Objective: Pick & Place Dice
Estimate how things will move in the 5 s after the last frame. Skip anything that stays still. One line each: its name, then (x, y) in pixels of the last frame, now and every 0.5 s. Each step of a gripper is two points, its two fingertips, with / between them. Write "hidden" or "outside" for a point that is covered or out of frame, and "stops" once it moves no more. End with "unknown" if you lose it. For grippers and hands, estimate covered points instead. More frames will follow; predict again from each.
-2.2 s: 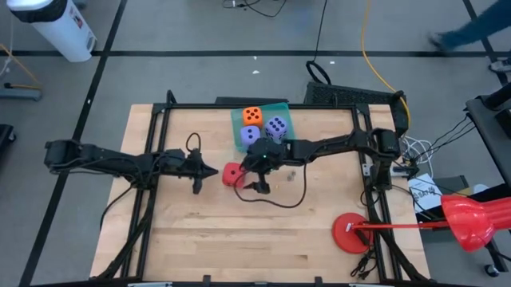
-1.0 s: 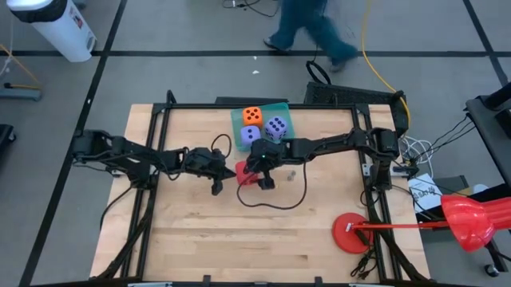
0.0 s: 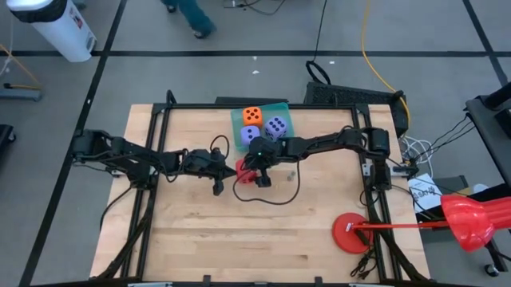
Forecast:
large red die: (247, 171) (248, 167) (258, 140) (271, 106) (269, 114) (266, 121) (264, 126) (262, 125) stops
large purple die: (251, 136) (251, 136) (251, 136) (250, 136) (249, 136) (248, 137) (247, 137) hidden hidden (238, 126) (238, 126)
large purple die: (275, 128) (275, 128) hidden (275, 128) hidden hidden hidden hidden (270, 114) stops
robot's left gripper: (238, 173)/(238, 174) (238, 172)/(238, 173) (234, 173)/(234, 174) (239, 147)/(239, 148) (254, 130)/(254, 130) (269, 130)/(269, 130) (269, 133)/(269, 133) (264, 136)/(265, 136) (266, 133)/(266, 133) (231, 129)/(231, 129) (213, 140)/(213, 140)
robot's right gripper: (251, 181)/(248, 162) (252, 181)/(249, 162) (261, 144)/(262, 122) (270, 113)/(274, 93) (267, 130)/(268, 111) (266, 138)/(266, 118) (266, 137)/(266, 117) (266, 134)/(267, 114) (268, 135)/(269, 114) (285, 138)/(284, 118) (298, 151)/(296, 133)

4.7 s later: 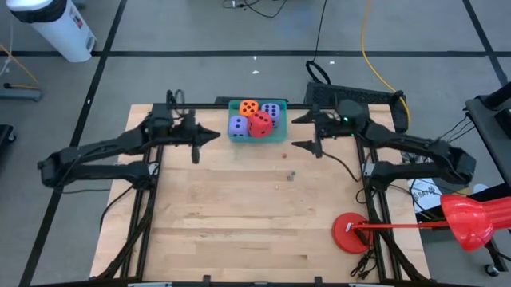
robot's left gripper: (220, 134)/(220, 134) (213, 145)/(213, 145) (213, 149)/(213, 150) (213, 149)/(213, 150) (213, 150)/(213, 151) (213, 150)/(213, 151) (213, 150)/(213, 151) (213, 150)/(213, 151) (213, 151)/(213, 152) (213, 151)/(214, 152) (214, 155)/(214, 156)
robot's right gripper: (292, 140)/(292, 120) (299, 159)/(298, 141) (299, 172)/(300, 154) (296, 178)/(299, 160) (294, 182)/(295, 167) (291, 178)/(292, 168) (292, 177)/(293, 167) (291, 175)/(293, 166) (292, 175)/(293, 166) (291, 176)/(292, 167) (293, 171)/(293, 160)

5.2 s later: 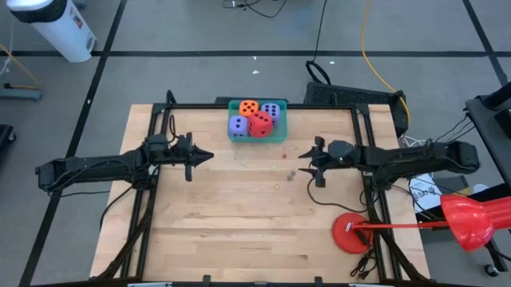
tiny green die: (293, 173) (293, 173) (293, 173) (291, 171) (287, 169) (283, 147) (279, 127) (279, 129) (278, 132) (278, 132) hidden
robot's right gripper: (298, 166)/(298, 156) (292, 173)/(290, 165) (291, 177)/(291, 168) (291, 175)/(291, 169) (288, 171)/(288, 169) (274, 136)/(275, 134) (277, 130)/(280, 126) (274, 135)/(279, 123) (278, 126)/(279, 125) (273, 135)/(281, 120) (271, 139)/(276, 124)

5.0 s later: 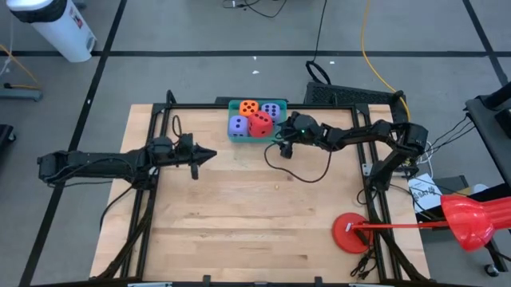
tiny grey-purple die: (290, 178) (290, 178) (290, 178) (290, 178) (290, 178) (290, 178) (290, 178) (290, 178) (286, 160) (280, 133) (279, 131)
robot's left gripper: (217, 152)/(217, 153) (240, 139)/(240, 139) (246, 135)/(246, 135) (223, 149)/(223, 149) (221, 154)/(221, 154) (222, 159)/(222, 159) stops
robot's right gripper: (271, 139)/(276, 124) (272, 134)/(278, 119) (279, 138)/(284, 122) (291, 158)/(290, 142) (293, 175)/(292, 162) (289, 181)/(289, 171) (285, 182)/(285, 173) (286, 180)/(286, 176) (280, 172)/(280, 169) (278, 128)/(279, 125) (275, 133)/(283, 118)

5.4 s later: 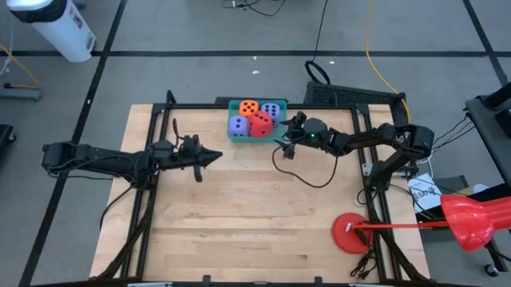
robot's left gripper: (223, 154)/(223, 154) (253, 142)/(253, 142) (276, 133)/(276, 133) (281, 126)/(281, 126) (276, 124)/(276, 124) (250, 132)/(250, 132) (217, 154)/(217, 154) (214, 156)/(214, 157) (214, 161)/(215, 162) stops
robot's right gripper: (273, 137)/(279, 121) (272, 138)/(277, 121) (270, 137)/(276, 120) (269, 137)/(275, 121) (268, 136)/(274, 120) (283, 138)/(288, 122) (294, 156)/(294, 140) (291, 158)/(293, 145) (283, 158)/(286, 149) (281, 157)/(283, 150) (282, 156)/(283, 153)

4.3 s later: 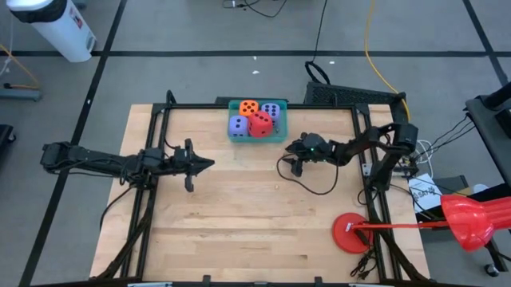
tiny red die: (284, 155) (284, 155) (284, 154) (283, 144) (282, 132) (280, 134) hidden hidden hidden hidden hidden
robot's left gripper: (215, 161)/(215, 163) (215, 162)/(215, 164) (215, 162)/(215, 164) (215, 162)/(215, 164) (214, 161)/(214, 163) (214, 162)/(214, 163) (230, 148)/(230, 149) (261, 130)/(261, 130) (280, 126)/(280, 126) stops
robot's right gripper: (281, 158)/(284, 149) (282, 157)/(283, 152) (282, 155)/(282, 153) (279, 148)/(279, 146) (280, 128)/(282, 125) (277, 131)/(284, 118) (276, 129)/(281, 117) (276, 129)/(281, 117) (274, 127)/(278, 115) (276, 124)/(281, 113) (279, 127)/(284, 115)

